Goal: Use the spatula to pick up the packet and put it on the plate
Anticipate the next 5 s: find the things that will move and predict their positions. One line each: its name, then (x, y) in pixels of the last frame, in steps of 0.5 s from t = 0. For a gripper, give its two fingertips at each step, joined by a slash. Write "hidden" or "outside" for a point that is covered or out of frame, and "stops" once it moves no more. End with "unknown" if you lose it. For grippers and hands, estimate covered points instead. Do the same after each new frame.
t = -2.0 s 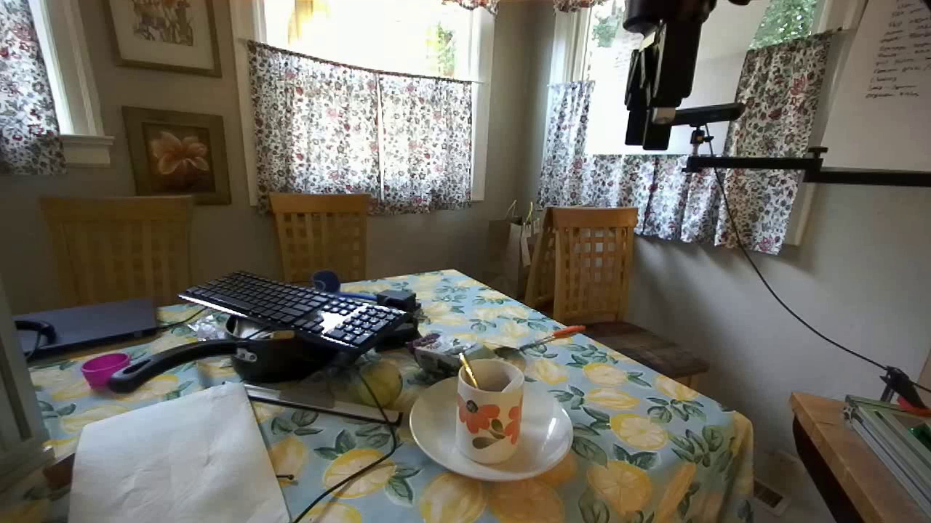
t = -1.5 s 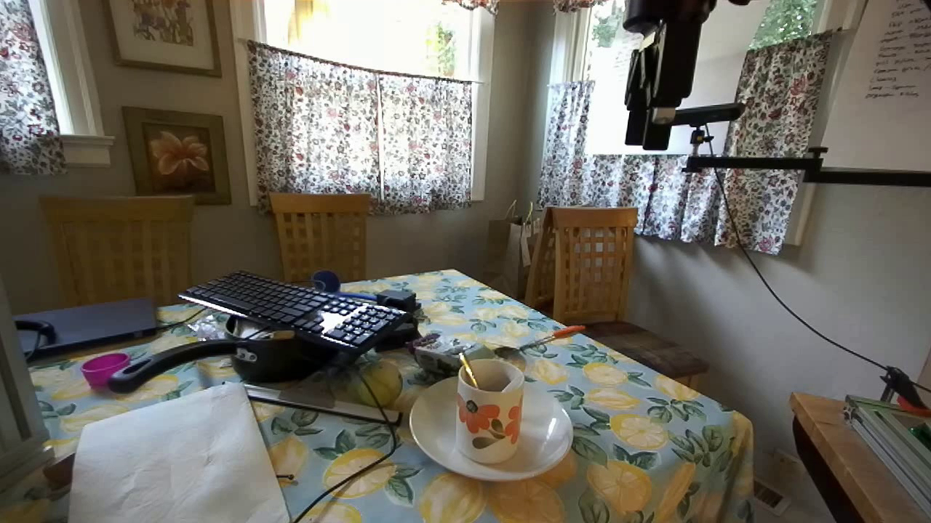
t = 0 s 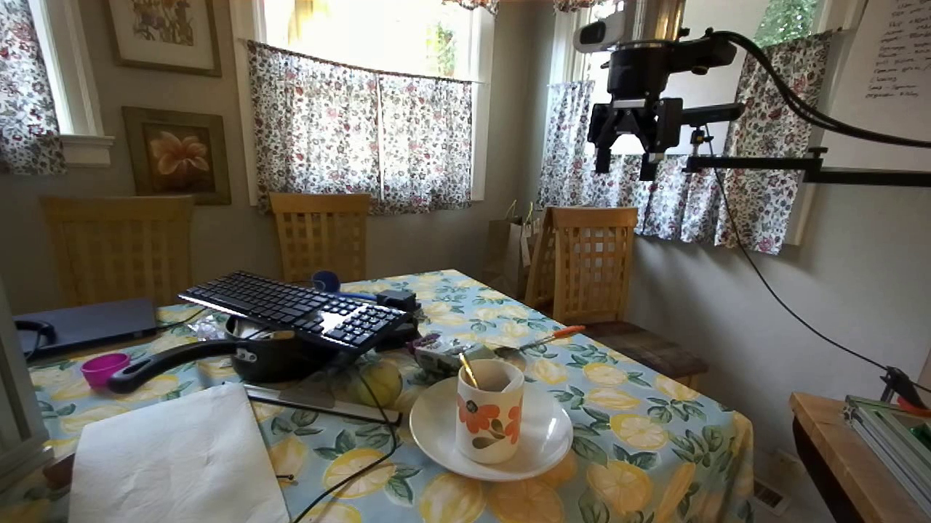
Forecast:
gripper: (603, 172)/(643, 180) (596, 184)/(638, 193) (582, 228)/(623, 237) (568, 253)/(605, 263) (561, 252)/(596, 264) (558, 273)/(593, 285) (569, 300)/(604, 310) (561, 309)/(595, 319) (554, 322)/(582, 332) (556, 325)/(573, 331) (561, 325)/(567, 328)

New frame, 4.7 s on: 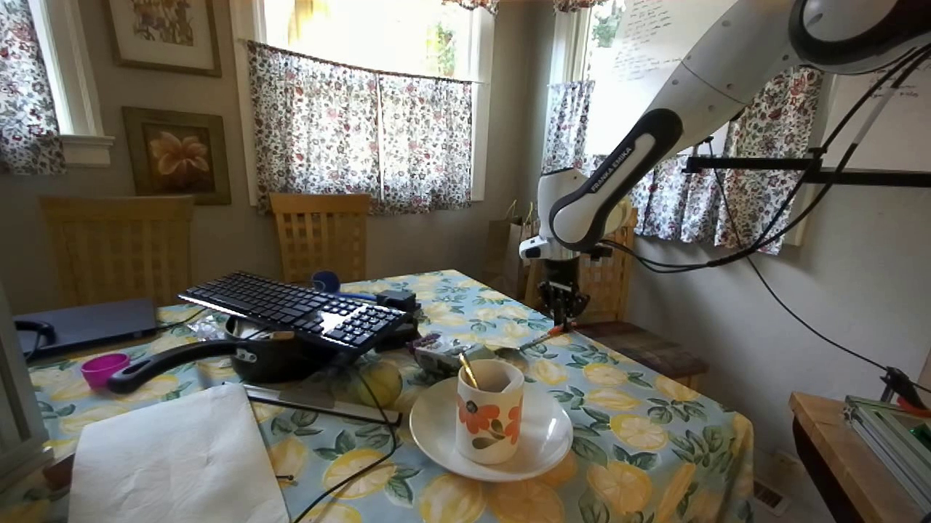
metal spatula with orange handle: (537, 341) (531, 336) (535, 298) (532, 306) (528, 313) (523, 320) (512, 322) (508, 327) (502, 331) (495, 333) (487, 336)
green and purple snack packet: (461, 357) (461, 357) (461, 357) (461, 357) (461, 357) (461, 357) (461, 357) (458, 357) (454, 358) (449, 360) (441, 361)
gripper: (560, 325)/(568, 329) (562, 324)/(568, 327) (568, 279)/(574, 282) (563, 267)/(570, 271) (555, 278)/(561, 282) (548, 282)/(555, 286) (534, 281)/(541, 285) (529, 285)/(536, 289) (524, 292)/(532, 296) (519, 294)/(526, 298) (511, 298)/(518, 303)

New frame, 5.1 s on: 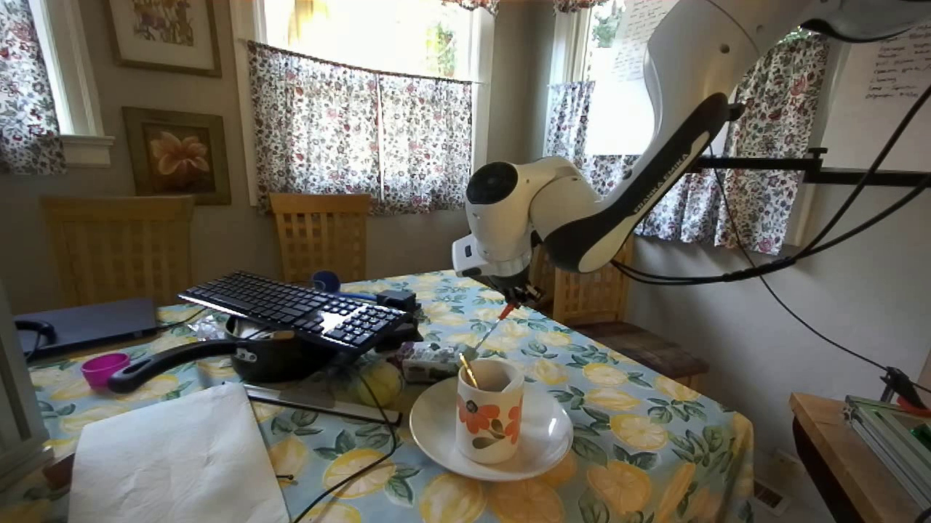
metal spatula with orange handle: (486, 337) (473, 340) (470, 340) (485, 337) (499, 334) (507, 333) (500, 333) (493, 334) (489, 333) (485, 334) (480, 336)
gripper: (510, 299)/(517, 303) (496, 305)/(503, 310) (493, 306)/(500, 311) (506, 301)/(513, 305) (528, 297)/(535, 301) (532, 297)/(539, 300) (518, 300)/(525, 303) (510, 301)/(518, 305) (510, 294)/(518, 297) (508, 296)/(515, 299) (504, 304)/(512, 308)

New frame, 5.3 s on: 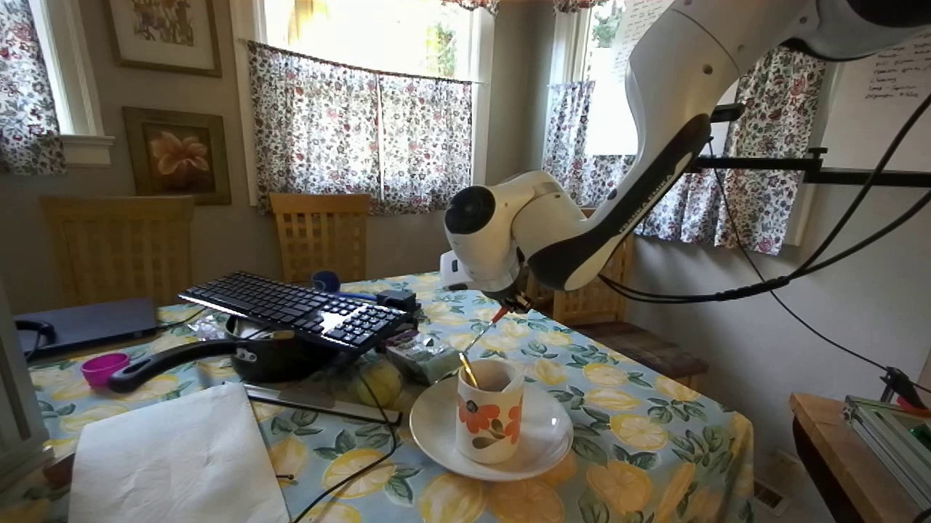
metal spatula with orange handle: (477, 337) (471, 337) (463, 337) (455, 338) (447, 338) (450, 338) (453, 336) (452, 334) (459, 331) (470, 328) (484, 327)
green and purple snack packet: (423, 357) (418, 356) (413, 356) (406, 357) (400, 357) (403, 357) (407, 355) (407, 354) (416, 352) (430, 351) (447, 347)
gripper: (504, 302)/(511, 307) (500, 301)/(507, 307) (499, 297)/(505, 302) (491, 300)/(497, 305) (476, 303)/(483, 309) (483, 299)/(490, 304) (485, 297)/(491, 303) (483, 294)/(489, 299) (484, 293)/(490, 298) (495, 295)/(502, 300) (513, 291)/(520, 296)

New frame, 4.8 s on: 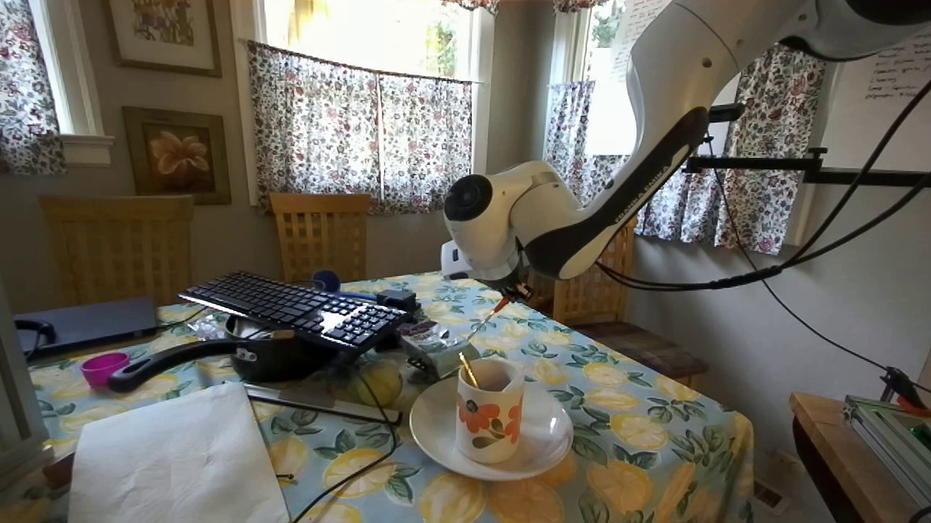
metal spatula with orange handle: (477, 327) (496, 326) (516, 318) (533, 308) (539, 305) (541, 305) (543, 305) (538, 315) (532, 324) (533, 330) (537, 331)
green and purple snack packet: (438, 350) (459, 343) (484, 335) (505, 323) (512, 319) (514, 319) (516, 320) (513, 335) (511, 350) (515, 359) (521, 363)
gripper: (505, 293)/(512, 297) (525, 289)/(532, 294) (544, 280)/(551, 285) (560, 272)/(568, 276) (567, 267)/(574, 271) (567, 267)/(574, 271) (565, 270)/(573, 275) (553, 276)/(561, 281) (546, 284)/(555, 288) (544, 280)/(552, 284) (547, 272)/(556, 276)

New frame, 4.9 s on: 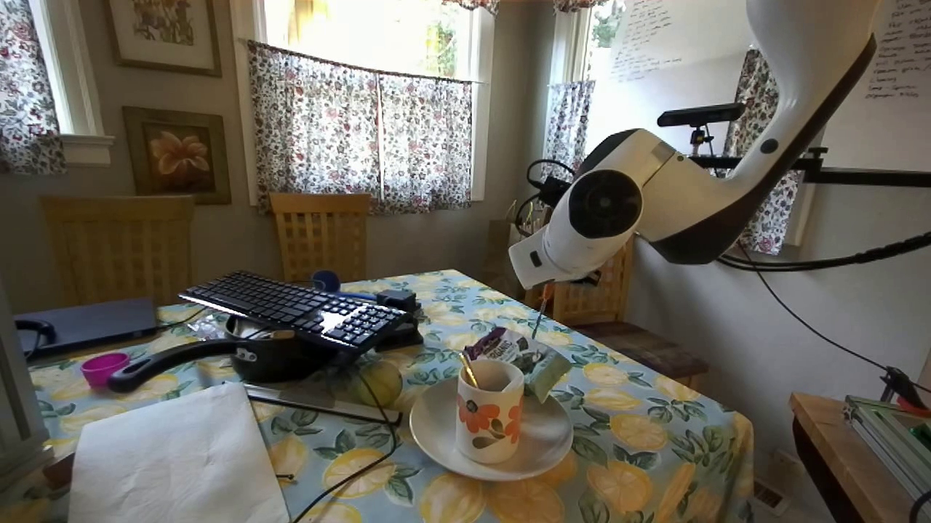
metal spatula with orange handle: (535, 330) (549, 337) (553, 341) (559, 333) (565, 318) (568, 313) (554, 318) (517, 327) (476, 343) (460, 360) (460, 360)
green and purple snack packet: (519, 360) (534, 380) (538, 394) stops
gripper: (546, 273)/(555, 277) (554, 273)/(564, 276) (554, 272)/(564, 275) (563, 262)/(573, 265) (577, 248)/(586, 251) (598, 247)/(607, 251) (603, 277)/(610, 282) (567, 305)/(573, 312) (524, 326)/(529, 333) (511, 337)/(517, 343) (506, 333)/(521, 345)

